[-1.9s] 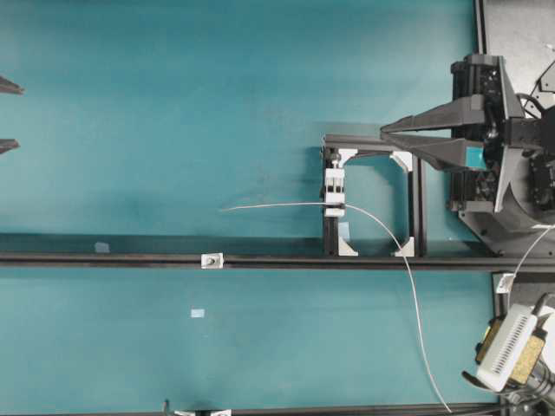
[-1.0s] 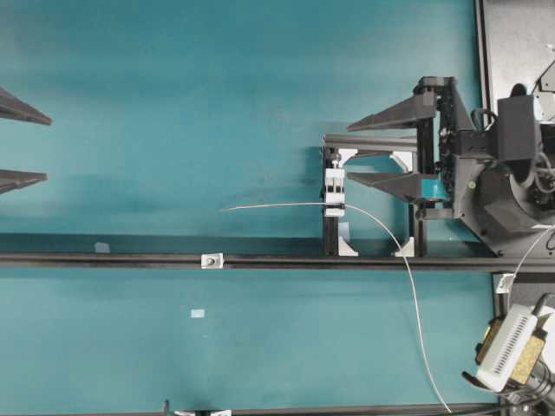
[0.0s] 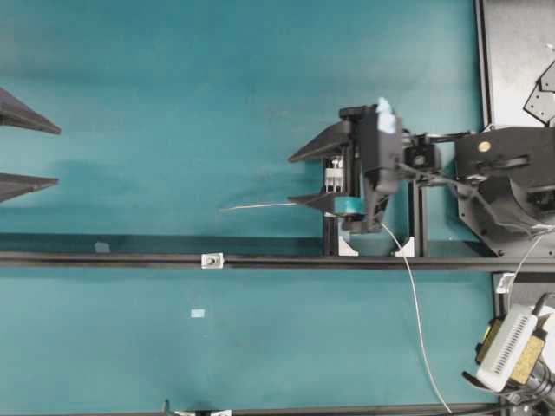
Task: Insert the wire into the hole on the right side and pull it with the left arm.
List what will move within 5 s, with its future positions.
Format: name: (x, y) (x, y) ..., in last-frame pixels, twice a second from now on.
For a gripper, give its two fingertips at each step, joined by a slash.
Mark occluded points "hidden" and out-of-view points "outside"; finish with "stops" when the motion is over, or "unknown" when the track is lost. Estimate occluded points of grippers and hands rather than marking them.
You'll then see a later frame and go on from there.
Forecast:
thin white wire: (390, 234) (390, 234) (390, 234) (390, 234) (390, 234) (388, 234) (373, 233) (362, 225) (361, 222) (373, 235) (379, 265)
robot's left gripper: (61, 132)/(57, 185) (70, 135)/(68, 187) (71, 135)/(69, 187) (71, 135)/(68, 187) (70, 135)/(68, 187) (71, 135)/(68, 187) (72, 135)/(69, 186) (80, 130)/(77, 183) (96, 117)/(95, 172) (110, 157)/(103, 212) (138, 188)/(129, 241)
robot's right gripper: (293, 202)/(296, 158) (278, 210)/(282, 168) (266, 213)/(270, 171) (259, 214)/(263, 173) (256, 208)/(259, 177) (258, 193)/(258, 192) (255, 186)/(255, 185) (261, 167)/(261, 166) (273, 152)/(273, 150) (287, 180)/(287, 178) (289, 227)/(289, 225)

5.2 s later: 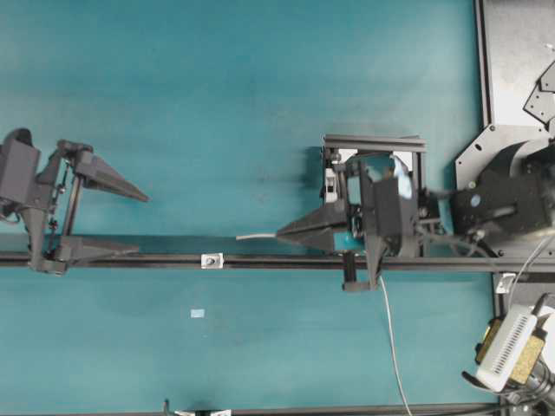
thin white wire: (382, 277) (387, 290) (382, 299) (369, 301) (364, 302) (361, 303) (356, 304) (347, 306) (336, 307) (331, 308) (323, 308)
robot's left gripper: (145, 198)/(135, 249) (157, 217)/(145, 267) (168, 232)/(156, 280) stops
robot's right gripper: (285, 238)/(285, 237) (282, 265)/(282, 264) (276, 270)/(276, 268) (275, 262)/(276, 261) (274, 263)/(274, 262) (270, 265)/(271, 263) (268, 265)/(268, 264) (260, 264)/(261, 263) (252, 263)/(252, 262) (245, 264)/(245, 263) (236, 265)/(236, 264)

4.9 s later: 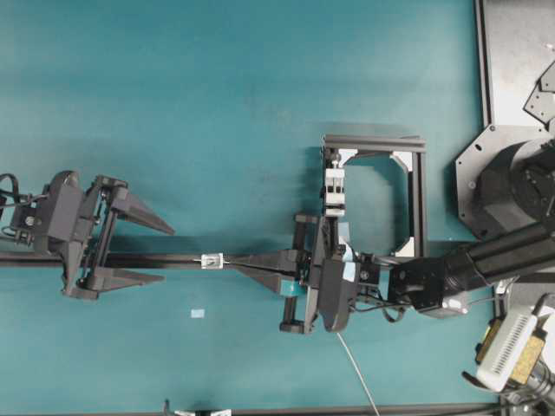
thin white wire: (323, 308) (320, 307) (317, 306) (316, 306) (316, 306) (315, 305) (314, 303) (314, 303) (310, 302) (288, 302) (273, 294)
robot's left gripper: (171, 231)/(160, 280) (172, 232)/(161, 280) (172, 232)/(161, 280) (189, 225)/(181, 272) (191, 223)/(185, 269) (191, 239)/(189, 253) (190, 247)/(190, 247) (188, 248)/(188, 248) (188, 249)/(188, 249) (159, 251)/(159, 251) (117, 244)/(117, 244)
robot's right gripper: (238, 265)/(238, 264) (232, 265)/(233, 264) (230, 265)/(230, 264) (230, 265)/(230, 264) (230, 265)/(230, 264) (230, 265)/(230, 264) (230, 265)/(230, 263) (230, 267)/(230, 265) (225, 300)/(232, 247) stops

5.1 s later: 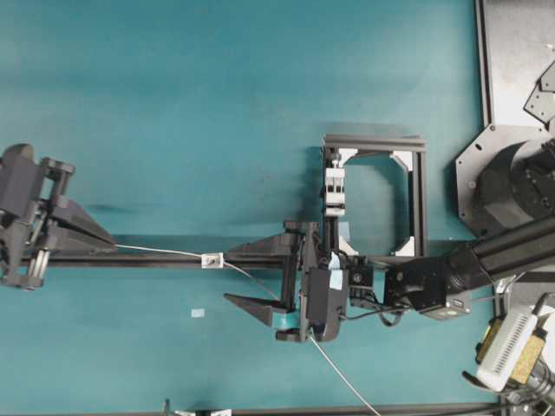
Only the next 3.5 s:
thin white wire: (271, 292) (267, 289) (265, 287) stops
robot's left gripper: (111, 245)/(111, 245) (100, 245)/(100, 245) (92, 245)/(91, 246) (85, 214)/(71, 274) (85, 209)/(71, 272) (93, 186)/(81, 251) (96, 163)/(88, 228) (100, 155)/(92, 222)
robot's right gripper: (229, 302)/(235, 249) (228, 301)/(235, 249) (229, 302)/(235, 249) (228, 302)/(234, 249) (229, 301)/(235, 248) (244, 275)/(252, 222) (252, 252)/(262, 200) (256, 241)/(268, 188)

